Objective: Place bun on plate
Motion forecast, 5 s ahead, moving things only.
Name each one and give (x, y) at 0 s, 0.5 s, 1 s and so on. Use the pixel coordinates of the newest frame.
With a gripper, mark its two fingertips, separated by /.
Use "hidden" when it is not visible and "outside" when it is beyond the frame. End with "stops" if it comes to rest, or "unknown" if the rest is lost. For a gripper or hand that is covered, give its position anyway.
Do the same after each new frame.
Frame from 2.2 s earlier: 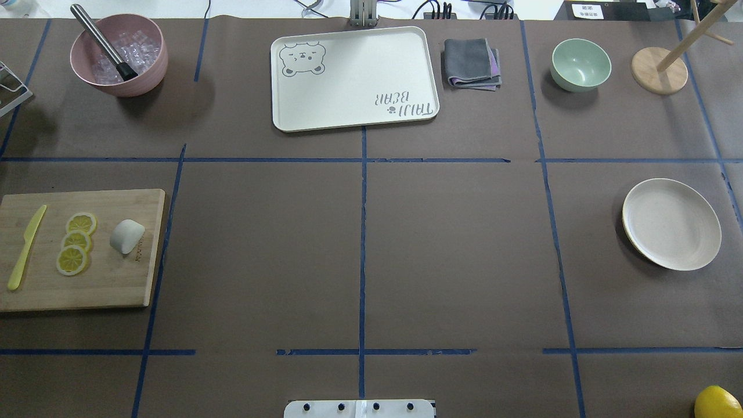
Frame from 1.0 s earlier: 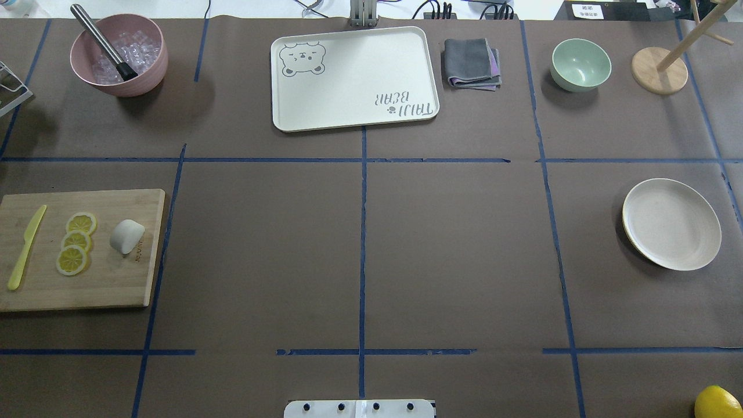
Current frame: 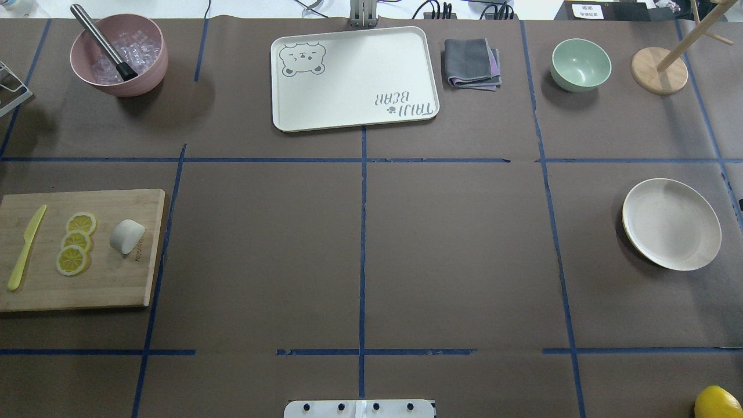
round cream plate: (671, 224) (671, 224) (671, 224) (671, 224) (671, 224) (665, 220) (648, 209) (613, 188) (510, 195) (400, 210) (382, 218)
robot's right gripper: (742, 207)/outside (715, 215)/outside (702, 218)/(740, 225) (688, 212)/(725, 220) (691, 215)/(726, 223) (695, 218)/(719, 223) (701, 217)/(703, 218) (663, 192)/(665, 192) (541, 186)/(543, 186) (443, 217)/(445, 218) (415, 232)/(417, 232)

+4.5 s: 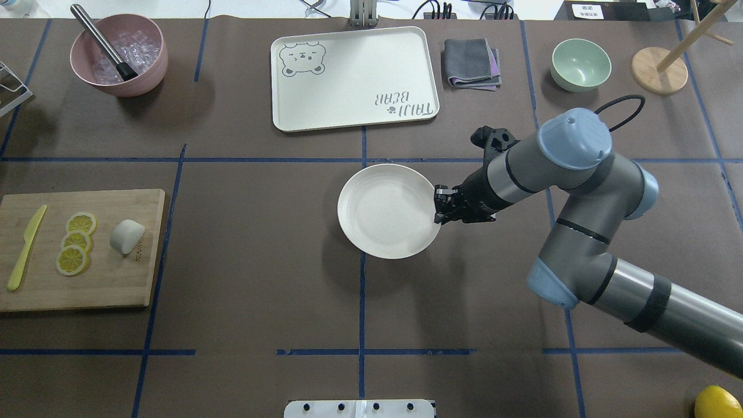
round cream plate: (390, 211) (381, 218) (372, 225) (366, 230) stops
white bun: (128, 236) (128, 236) (128, 236) (128, 236) (128, 236) (128, 236) (128, 237) (129, 238) (170, 235) (242, 229) (315, 223)
robot's left gripper: outside outside outside outside (61, 205)/(97, 227) (99, 217)/(135, 239) (109, 228)/(142, 248) (123, 230)/(147, 245) (142, 232)/(150, 236) (209, 215)/(214, 216) (310, 220)/(315, 220)
robot's right gripper: (439, 219)/(441, 219) (414, 232)/(416, 233) (407, 231)/(416, 234) (453, 183)/(493, 201) (554, 179)/(595, 192) (565, 183)/(606, 194) (565, 183)/(606, 195) (565, 185)/(606, 196) (564, 184)/(605, 196) (565, 184)/(606, 195) (571, 184)/(612, 196)

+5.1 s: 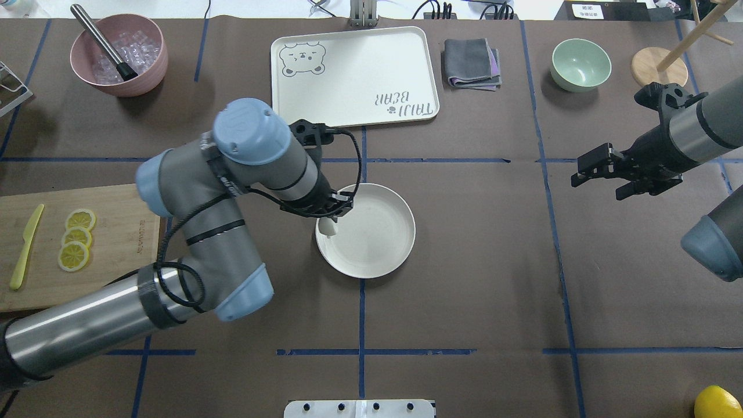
white bun: (329, 222) (352, 231) (364, 235) stops
robot's left gripper: (326, 219)/(331, 219) (362, 225)/(367, 224) (363, 233)/(373, 233) (353, 233)/(384, 233) (348, 229)/(390, 228) (329, 210)/(373, 209) (216, 182)/(261, 192) (47, 161)/(86, 180) outside outside outside
robot's right gripper: (573, 183)/(614, 195) (587, 176)/(628, 189) (588, 175)/(629, 188) (588, 175)/(629, 189) (588, 176)/(630, 190) (593, 172)/(634, 186) (661, 156)/(704, 167) outside outside outside outside

